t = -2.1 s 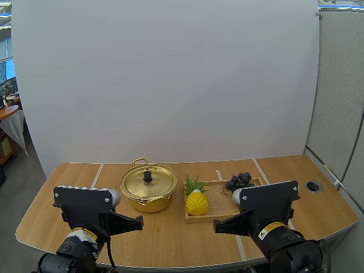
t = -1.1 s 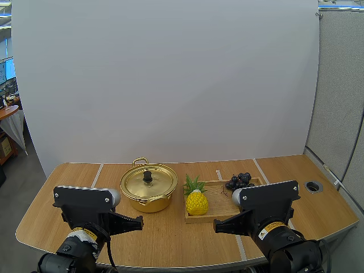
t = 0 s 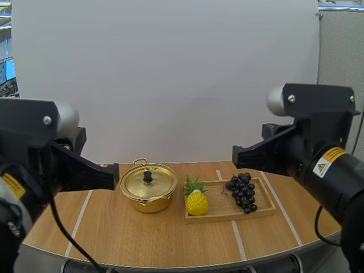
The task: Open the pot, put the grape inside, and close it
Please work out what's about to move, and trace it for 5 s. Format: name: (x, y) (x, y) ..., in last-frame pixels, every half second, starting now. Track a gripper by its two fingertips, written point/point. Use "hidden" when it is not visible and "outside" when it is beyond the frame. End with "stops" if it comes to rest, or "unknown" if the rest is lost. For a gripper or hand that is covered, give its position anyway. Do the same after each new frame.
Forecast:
gold pot lid with black knob: (148, 181) (148, 181) (148, 181) (148, 181) (148, 181) (148, 181) (148, 181) (148, 181) (148, 181) (148, 180) (145, 145)
robot's left gripper: (85, 133)/(85, 133) (77, 134)/(77, 134) (101, 138)/(101, 138) (106, 146)/(114, 147) (99, 144)/(129, 154) (130, 160)/(151, 171) (138, 159)/(157, 169) (140, 165)/(158, 174) (141, 171)/(159, 180) (147, 174)/(154, 178) (145, 152)/(152, 156)
robot's right gripper: (261, 134)/(261, 134) (269, 139)/(269, 139) (252, 151)/(252, 151) (242, 154)/(252, 153) (227, 153)/(261, 151) stops

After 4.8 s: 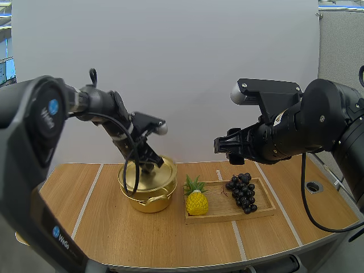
gold pot lid with black knob: (147, 173) (142, 102) (124, 9) (104, 3) (97, 0) stops
bunch of dark grapes: (242, 192) (242, 192) (242, 192) (242, 192) (242, 192) (242, 192) (242, 192) (242, 192) (242, 191) (241, 184) (235, 159)
robot's left gripper: (147, 167)/(153, 170) (138, 92)/(146, 96) outside outside stops
robot's right gripper: (227, 153)/(261, 151) (227, 153)/(261, 151) (227, 153)/(261, 151) (227, 153)/(261, 151) (239, 158)/(271, 156) (238, 173)/(265, 172) (237, 186)/(262, 184) (235, 194)/(258, 192) (234, 200)/(256, 198) (238, 200)/(251, 199) (241, 175)/(254, 174)

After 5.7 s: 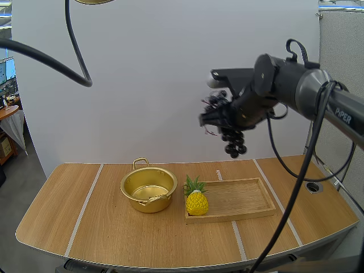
bunch of dark grapes: (226, 123) (170, 134) (146, 156) (144, 163) (146, 172) (147, 179) (149, 180) (150, 181) stops
robot's right gripper: (219, 130)/(233, 128) (153, 147)/(166, 143) (139, 170)/(151, 165) (138, 172)/(149, 167) (140, 178)/(151, 172) (143, 189)/(153, 184) (146, 193)/(156, 187) (153, 189)/(163, 185) (153, 197)/(163, 192) (147, 198)/(166, 190) (146, 185)/(167, 175)

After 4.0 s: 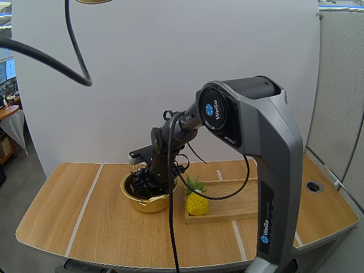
robot's right gripper: (153, 197)/(163, 192) (147, 198)/(166, 190) (146, 185)/(167, 175) (141, 160)/(164, 152) (145, 155)/(157, 151) (148, 154)/(148, 154) (146, 158)/(146, 158) (142, 163)/(142, 163) (146, 176)/(146, 176) (150, 182)/(150, 182) (152, 186)/(152, 186)

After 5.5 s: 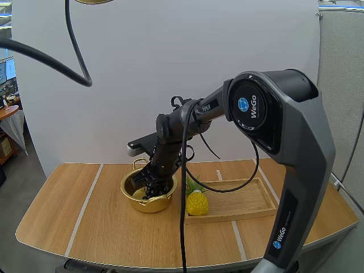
gold pot lid with black knob: (97, 0) (97, 0) (97, 0) (97, 0) (103, 18) (119, 63) (134, 107) (143, 140) (145, 161) (148, 173) (150, 178)
robot's left gripper: outside outside outside outside outside (109, 4)/(120, 11) (135, 79)/(143, 85) (141, 136)/(148, 141) (145, 152)/(151, 157) (147, 165)/(153, 170) (149, 171)/(154, 175)
robot's right gripper: (155, 186)/(155, 186) (149, 149)/(149, 149) (168, 125)/(168, 125) (214, 134)/(214, 134) (237, 158)/(237, 158) (240, 174)/(240, 174) stops

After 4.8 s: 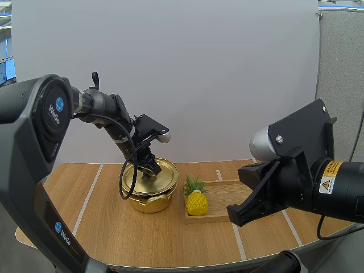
robot's left gripper: (149, 168)/(154, 173) (149, 172)/(154, 177) (149, 174)/(154, 178) (146, 173)/(158, 183) (143, 153)/(158, 167) (137, 100)/(154, 118) (120, 45)/(145, 68) (82, 25)/(83, 26) (66, 73)/(66, 73) (74, 100)/(74, 100) (87, 132)/(87, 132)
robot's right gripper: (241, 174)/(241, 174) (241, 174)/(241, 174) (241, 174)/(241, 174) (241, 174)/(241, 174) (241, 174)/(241, 174) (241, 174)/(241, 174) (242, 174)/(242, 174) (245, 172)/(245, 172) (252, 144)/(252, 144) (257, 123)/(257, 123) (259, 129)/(259, 129)

